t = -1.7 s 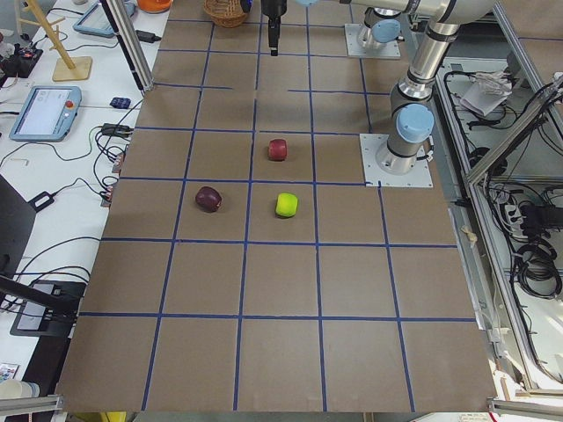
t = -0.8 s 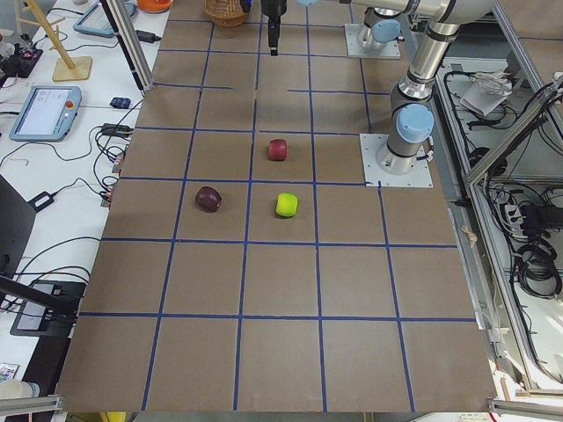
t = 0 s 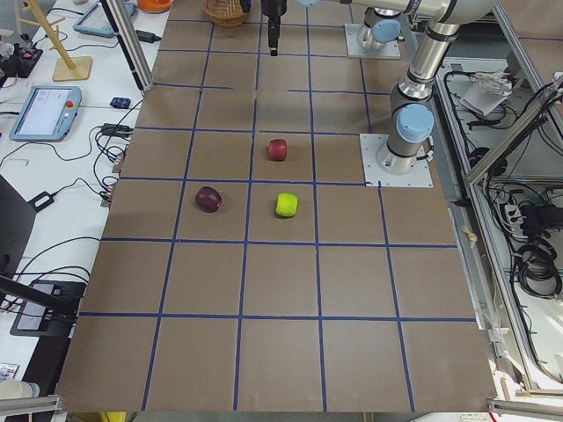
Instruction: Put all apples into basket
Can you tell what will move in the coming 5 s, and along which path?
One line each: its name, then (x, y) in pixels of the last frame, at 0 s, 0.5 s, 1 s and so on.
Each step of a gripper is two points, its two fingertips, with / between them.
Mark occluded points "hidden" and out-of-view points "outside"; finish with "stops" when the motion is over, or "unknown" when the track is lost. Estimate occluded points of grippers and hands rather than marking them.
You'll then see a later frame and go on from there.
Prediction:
red apple: (277, 149) (277, 149) (277, 149) (277, 149) (270, 127) (262, 104) (253, 80) (252, 78) (252, 79) hidden hidden
robot's left gripper: (274, 57)/(276, 40) (276, 76)/(277, 59) (277, 129)/(278, 111) (279, 154)/(282, 136) (280, 158)/(282, 142) (263, 131)/(263, 117) (257, 89)/(256, 75) (256, 87)/(256, 70) (246, 85)/(245, 67) (250, 107)/(251, 90) (259, 144)/(266, 126)
robot's right gripper: outside outside outside outside outside outside outside outside outside (260, 13)/(261, 0) (254, 47)/(253, 34)

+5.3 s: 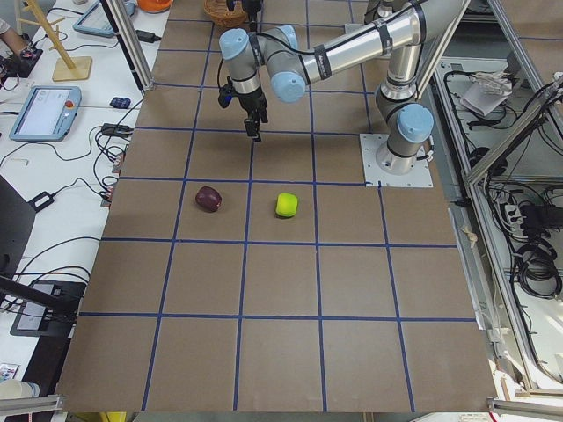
red apple: hidden hidden hidden (245, 62) (237, 40) hidden hidden hidden (230, 1) stops
green apple: (287, 205) (288, 204) (290, 204) (291, 204) (293, 203) (294, 203) (293, 200) (279, 183) (269, 148) (262, 108) (257, 87)
robot's left gripper: (262, 163)/(270, 145) (266, 193)/(275, 173) (278, 206)/(285, 185) (281, 212)/(288, 192) (284, 213)/(290, 193) (293, 216)/(298, 195) (293, 215)/(297, 196) (274, 194)/(279, 176) (268, 155)/(268, 137) (265, 116)/(261, 99) (263, 97)/(257, 81)
robot's right gripper: (251, 65)/(250, 53) (251, 80)/(250, 67) (252, 85)/(251, 73) (247, 78)/(246, 68) (230, 26)/(232, 17) outside outside outside outside outside outside

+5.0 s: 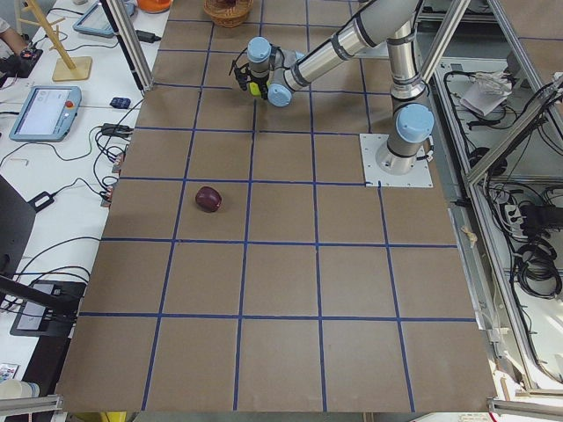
green apple: (257, 87) (256, 86) (255, 84) hidden hidden hidden hidden (254, 86) (254, 84) (250, 78) (246, 71)
dark purple apple: (208, 199) (208, 199) (208, 199) (208, 199) (208, 199) (208, 199) (208, 199) (209, 199) (212, 195) (222, 173) (233, 151)
robot's left gripper: (263, 97)/(256, 81) (261, 94)/(253, 76) (248, 94)/(239, 76) (240, 100)/(233, 80) (235, 127)/(234, 106) (219, 166)/(229, 145) (207, 195)/(225, 179) (205, 207)/(224, 191) (205, 210)/(222, 194) (209, 195)/(221, 182) (230, 161)/(238, 146)
robot's right gripper: outside (227, 6)/outside (229, 18)/(229, 8) (237, 41)/(235, 31) (255, 73)/(249, 62) (260, 83)/(254, 72) (263, 92)/(256, 81) (260, 94)/(254, 82) (258, 90)/(253, 78) (259, 94)/(254, 82) (252, 89)/(248, 77)

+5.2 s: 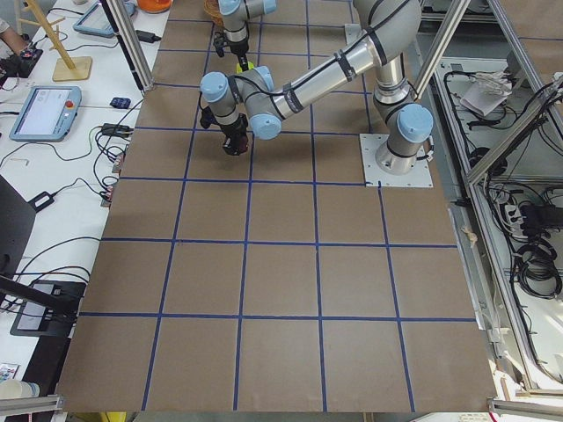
green apple: (245, 69) hidden hidden hidden (230, 3) (230, 3) hidden hidden hidden hidden hidden
dark purple apple: (236, 144) (243, 121) (251, 98) (254, 86) stops
robot's left gripper: (238, 155)/(245, 140) (245, 121)/(249, 108) (255, 94)/(257, 82) (258, 89)/(258, 72) (261, 81)/(259, 63) (275, 72)/(275, 53) (275, 66)/(275, 49) (271, 63)/(271, 45) stops
robot's right gripper: (248, 81)/(244, 69) (229, 21)/(232, 11) outside (230, 3)/outside (228, 4)/outside outside (230, 25)/(228, 15) (247, 58)/(242, 47) (257, 77)/(253, 67) (260, 88)/(255, 77) (261, 94)/(256, 83)

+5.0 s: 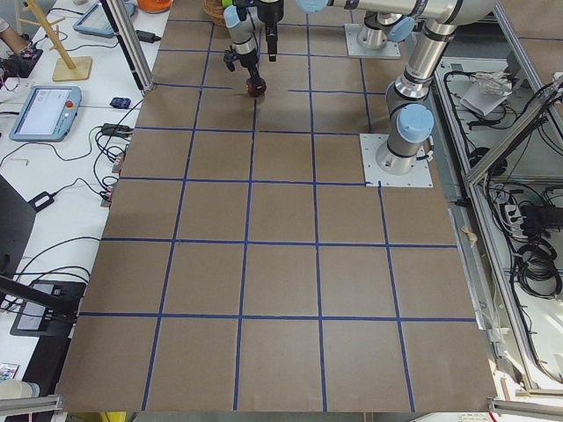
dark purple apple: (256, 86) (251, 85) (241, 55) (230, 23) (223, 3) (220, 5) stops
robot's right gripper: (261, 94)/(256, 83) (256, 93)/(252, 84) (235, 54)/(234, 45) (225, 10)/(228, 1) (227, 4)/outside (226, 7)/outside outside outside outside outside outside

